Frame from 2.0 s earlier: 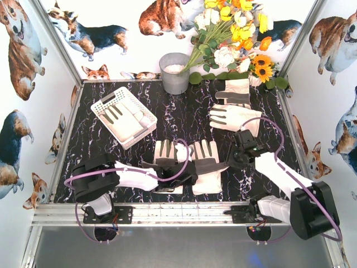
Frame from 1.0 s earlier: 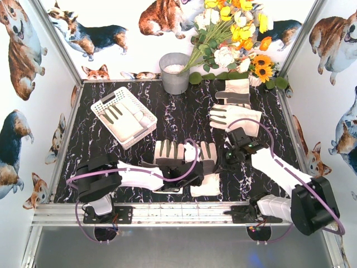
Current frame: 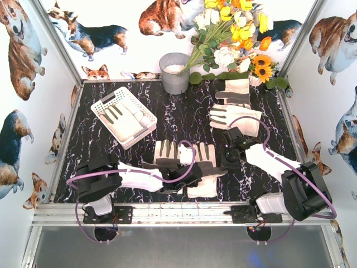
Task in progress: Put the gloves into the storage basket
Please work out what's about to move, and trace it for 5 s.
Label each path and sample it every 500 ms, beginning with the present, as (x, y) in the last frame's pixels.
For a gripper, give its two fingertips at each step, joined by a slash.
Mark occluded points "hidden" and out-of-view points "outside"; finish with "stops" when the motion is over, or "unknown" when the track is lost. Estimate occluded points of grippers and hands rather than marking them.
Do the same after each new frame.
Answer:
cream and grey work glove: (167, 167) (167, 167) (167, 167) (167, 167) (166, 167) (157, 166) (171, 169) (180, 169) (193, 169) (186, 167) (166, 167)
cream and grey work glove: (202, 170) (201, 171) (201, 171) (201, 171) (201, 171) (201, 171) (202, 171) (209, 172) (218, 173) (208, 171) (190, 171)
robot's left gripper: (195, 178)/(199, 178) (187, 173)/(200, 176) (146, 164)/(160, 162) (138, 167)/(147, 164) (146, 163)/(146, 163) (142, 153)/(142, 153) (158, 156)/(158, 156) (173, 154)/(173, 154) (194, 154)/(194, 154) (188, 150)/(188, 150) (164, 151)/(164, 151)
robot's right gripper: (221, 168)/(222, 169) (219, 167)/(222, 167) (216, 163)/(222, 164) (215, 164)/(221, 165) (215, 164)/(221, 165) (212, 162)/(219, 164) (210, 161)/(216, 163) (210, 161)/(216, 162) (215, 175)/(220, 177) (207, 173)/(211, 174) (182, 174)/(186, 175)

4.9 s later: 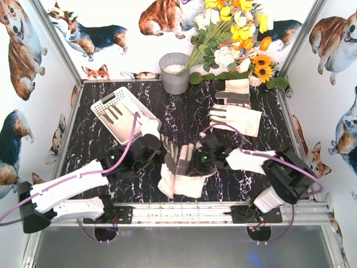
cream and grey work glove: (168, 166) (158, 168) (158, 168) (162, 167) (167, 167) (179, 167) (182, 169) (183, 170) (183, 170) (181, 170) (180, 169)
cream and grey work glove: (191, 171) (186, 170) (187, 170) (187, 169) (186, 170) (185, 171) (183, 171) (183, 171) (183, 171) (181, 170) (180, 170)
robot's left gripper: (167, 150)/(167, 150) (157, 151)/(157, 151) (158, 148)/(158, 148) (161, 149)/(161, 149) (173, 150)/(173, 150) (197, 157)/(197, 157) (202, 163)/(202, 163) (188, 157)/(200, 157) (163, 168)/(172, 167) (163, 176)/(169, 175) (166, 177)/(167, 177)
robot's right gripper: (187, 174)/(191, 175) (177, 174)/(185, 174) (195, 166)/(204, 167) (207, 167)/(214, 168) (207, 172)/(208, 172) (205, 172)/(206, 172) (203, 171)/(204, 172) (210, 170)/(219, 172) (208, 168)/(215, 170) (204, 173)/(207, 175) (203, 173)/(204, 173)

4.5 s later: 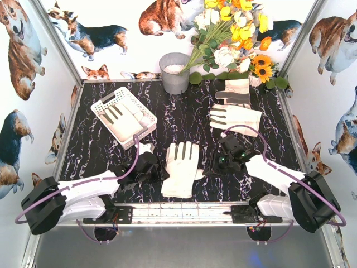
cream and grey work glove: (181, 170) (180, 169) (179, 169) (177, 168) (175, 167) (174, 166) (173, 165) stops
cream and grey work glove: (181, 170) (180, 170) (178, 169) (177, 169) (175, 168) (174, 167) (173, 166) stops
robot's left gripper: (164, 176)/(169, 175) (166, 177)/(167, 177) (166, 175)/(166, 175) (165, 177)/(165, 177) (164, 178)/(164, 178) (160, 180)/(165, 179) (160, 180)/(164, 179) (161, 181)/(164, 180) (162, 182)/(164, 181) (160, 178)/(165, 178) (164, 166)/(177, 174)
robot's right gripper: (203, 173)/(207, 175) (203, 173)/(204, 173) (203, 172)/(203, 172) (201, 169)/(201, 169) (198, 162)/(198, 162) (195, 158)/(195, 158) (192, 161)/(202, 163) (187, 179)/(197, 181) (188, 184)/(193, 186) (189, 185)/(189, 185) (186, 178)/(186, 178)

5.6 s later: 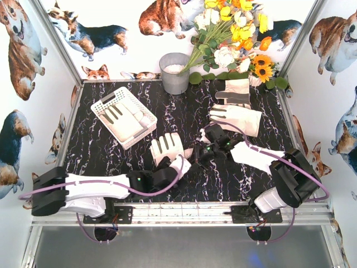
cream and grey work glove: (170, 158) (170, 157) (172, 158) (172, 159) (172, 159) (177, 146) (182, 125) (168, 120) (139, 115) (129, 115) (127, 107)
cream and grey work glove: (170, 159) (170, 158) (171, 159) (172, 160) (172, 160) (177, 147) (182, 127) (168, 122) (140, 116) (130, 117) (127, 109)
robot's left gripper: (171, 172)/(182, 185) (173, 174)/(174, 176) (173, 174)/(173, 174) (173, 176)/(173, 176) (174, 177)/(174, 177) (182, 169)/(182, 169) (178, 145)/(195, 159) (134, 119)/(152, 122) (101, 128)/(116, 121) (102, 126)/(115, 120) (114, 122)/(123, 118)
robot's right gripper: (184, 171)/(184, 171) (182, 167)/(182, 167) (183, 160)/(188, 167) (181, 160)/(189, 168) (179, 158)/(184, 164) (186, 150)/(186, 150) (185, 127)/(185, 127) (171, 116)/(172, 116) (143, 112)/(143, 112) (131, 111)/(132, 111) (131, 109)/(132, 109)

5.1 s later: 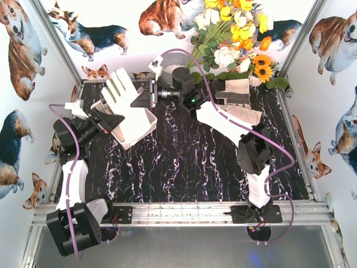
cream and grey work glove: (126, 104) (127, 106) (129, 107) (133, 106) (135, 106) (136, 107) (135, 108) (130, 111) (123, 109) (121, 110) (123, 114)
cream and grey work glove: (127, 106) (128, 107) (129, 108) (133, 107) (135, 107) (136, 108) (135, 110) (130, 112) (123, 111) (121, 112) (123, 116)
robot's left gripper: (117, 121)/(123, 117) (126, 115)/(128, 114) (127, 115)/(129, 113) (135, 114)/(135, 117) (131, 112)/(132, 113) (132, 113)/(132, 113) (134, 113)/(134, 113) (129, 115)/(129, 115) (122, 114)/(122, 114) (122, 113)/(122, 113) (120, 121)/(121, 121)
robot's right gripper: (131, 106)/(131, 105) (131, 105)/(131, 105) (133, 105)/(133, 105) (135, 107)/(135, 106) (143, 104)/(143, 104) (143, 106)/(143, 106) (144, 108)/(144, 108) (141, 111)/(142, 111) (131, 109)/(131, 109) (129, 109)/(130, 109) (130, 116)/(131, 116)

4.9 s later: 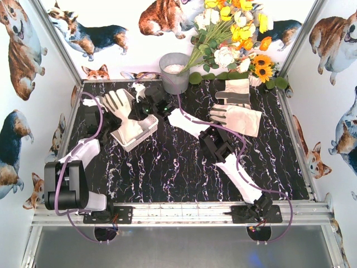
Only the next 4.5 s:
cream and grey work glove: (122, 114) (125, 116) (124, 117) (124, 119) (126, 121) (131, 124) (137, 127) (139, 130) stops
cream and grey work glove: (122, 116) (124, 117) (124, 119) (123, 120) (126, 122) (131, 125) (137, 128) (139, 131) stops
white perforated storage basket: (126, 120) (125, 120) (125, 121) (125, 122) (127, 123) (135, 126) (143, 129) (146, 130) stops
robot's left gripper: (121, 119)/(121, 119) (108, 122)/(119, 118) (100, 130)/(113, 123) (105, 128)/(115, 124) (108, 127)/(114, 125) (114, 126)/(116, 125) (125, 127)/(127, 127) (126, 127)/(129, 127) (126, 127)/(130, 126) (117, 122)/(128, 120)
robot's right gripper: (130, 116)/(130, 115) (133, 117)/(133, 117) (131, 120)/(132, 119) (129, 121)/(129, 121) (130, 121)/(131, 121) (138, 122)/(139, 122) (144, 126)/(144, 126) (144, 130)/(144, 130) (145, 132)/(146, 132) (147, 130)/(158, 125)

